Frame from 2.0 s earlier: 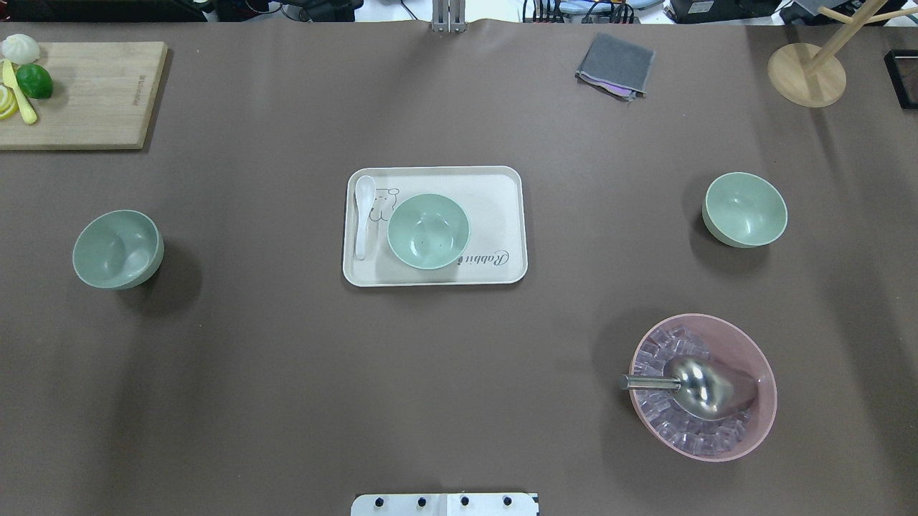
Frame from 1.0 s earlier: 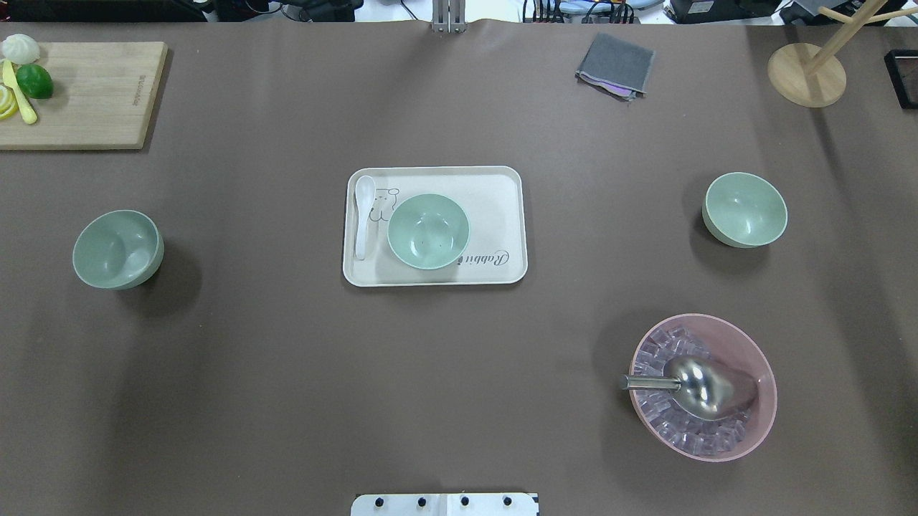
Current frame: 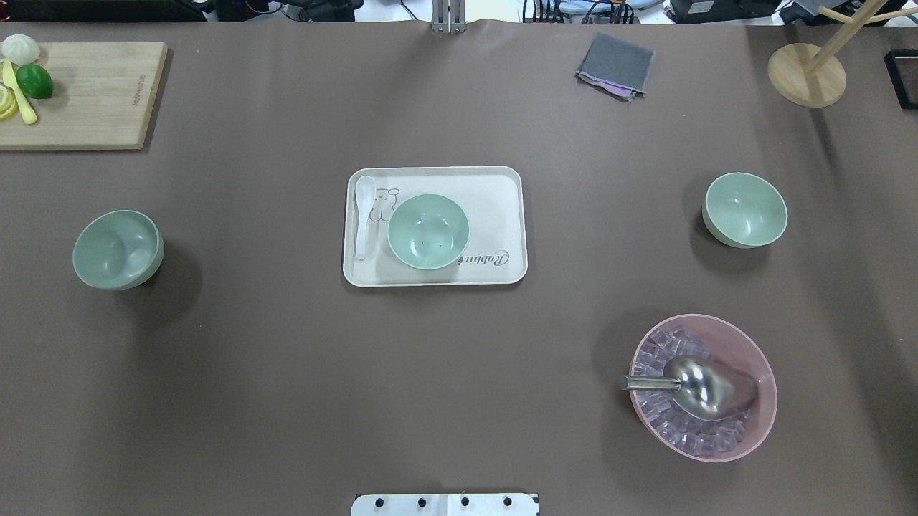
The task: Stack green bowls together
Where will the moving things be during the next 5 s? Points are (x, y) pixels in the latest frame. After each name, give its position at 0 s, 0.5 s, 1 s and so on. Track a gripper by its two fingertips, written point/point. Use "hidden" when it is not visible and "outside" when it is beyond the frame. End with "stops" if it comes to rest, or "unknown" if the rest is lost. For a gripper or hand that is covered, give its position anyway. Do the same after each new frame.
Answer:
green bowl: (118, 249) (118, 249) (118, 249) (118, 249) (124, 247) (142, 238) (208, 200) (302, 192) (389, 208) (404, 215) (419, 222)
robot's left gripper: outside (28, 171)/(75, 182) (53, 199)/(97, 207) (71, 230)/(97, 237) (89, 238)/(96, 240) (104, 230)/(105, 231) (175, 191)/(177, 191) (298, 188)/(300, 188) (364, 213)/(366, 213) (384, 226)/(386, 226) (392, 225)/(394, 225)
robot's right gripper: outside (917, 247)/outside (912, 251)/outside stops

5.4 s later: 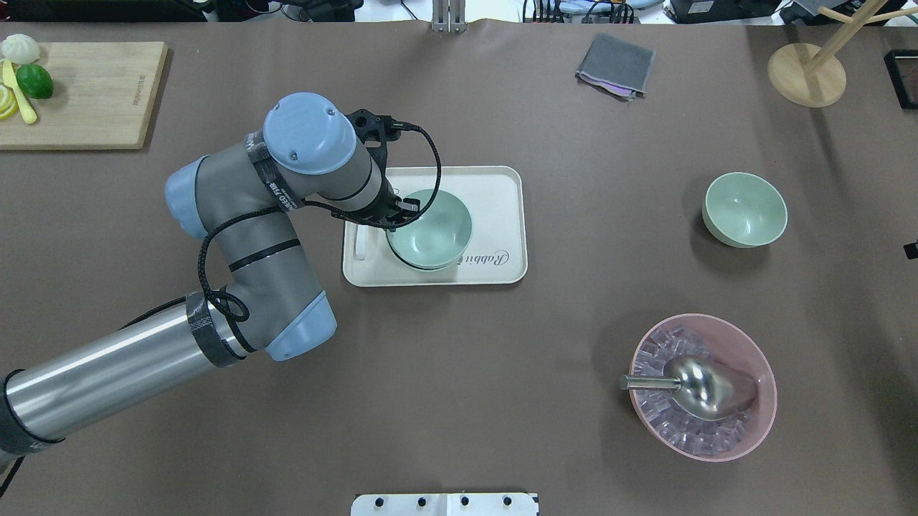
robot's left gripper: (391, 224)/(393, 224) (388, 221)/(390, 221) (387, 221)/(389, 221) (390, 221)/(392, 221) (389, 218)/(402, 219) (340, 191)/(392, 196) (167, 124)/(215, 142) outside/(34, 157) outside outside outside
robot's right gripper: (914, 257)/outside (914, 256)/outside (914, 256)/outside (914, 256)/outside (914, 256)/outside (913, 254)/outside (891, 237)/outside (830, 225)/(881, 220) (785, 216)/(831, 213) (766, 209)/(806, 207) (767, 214)/(789, 212)

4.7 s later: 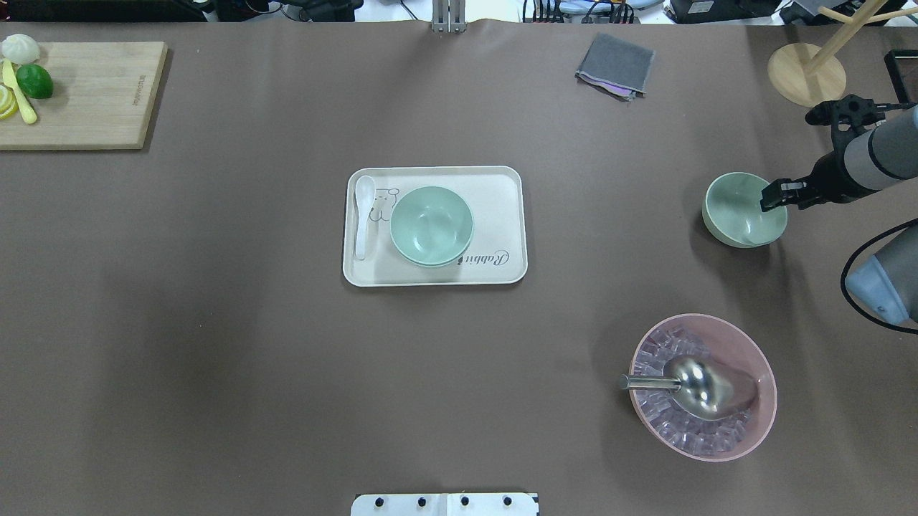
green bowl: (744, 209) (743, 209) (743, 209) (744, 212) (743, 215) (675, 204) (608, 193) (541, 182) (461, 194) (432, 211) (431, 217)
robot's right gripper: (767, 210)/(796, 209) (768, 215)/(787, 214) (772, 217)/(790, 216) (777, 218)/(788, 217) (779, 215)/(781, 215) (759, 195)/(762, 195) (677, 177)/(680, 178) (553, 198)/(555, 199) (482, 214)/(484, 215) (469, 231)/(472, 233) (469, 237)/(471, 238)

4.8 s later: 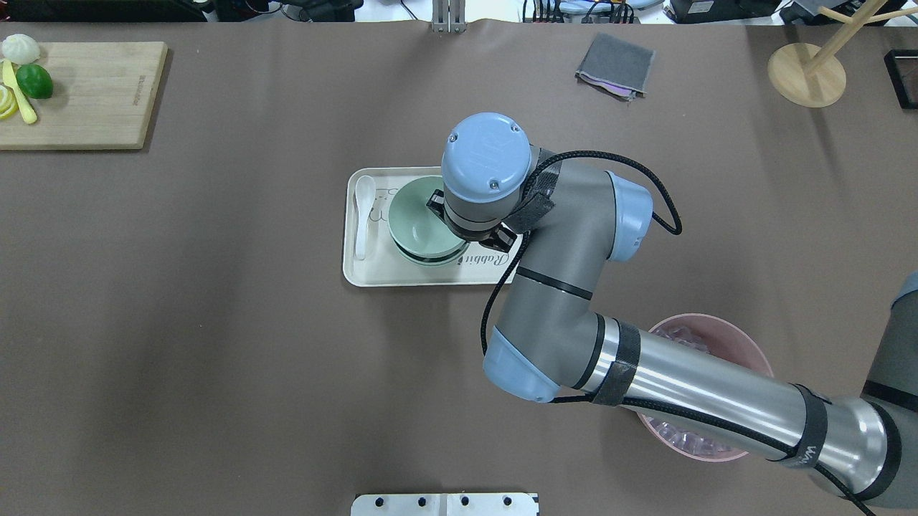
robot's right gripper: (468, 236)/(471, 237) (470, 236)/(472, 238) (470, 238)/(473, 239) (469, 241)/(471, 242) (469, 240)/(472, 241) (464, 236)/(467, 238) (461, 234)/(470, 238) (481, 206)/(531, 220) (602, 172)/(663, 174) (800, 189)/(863, 180) outside

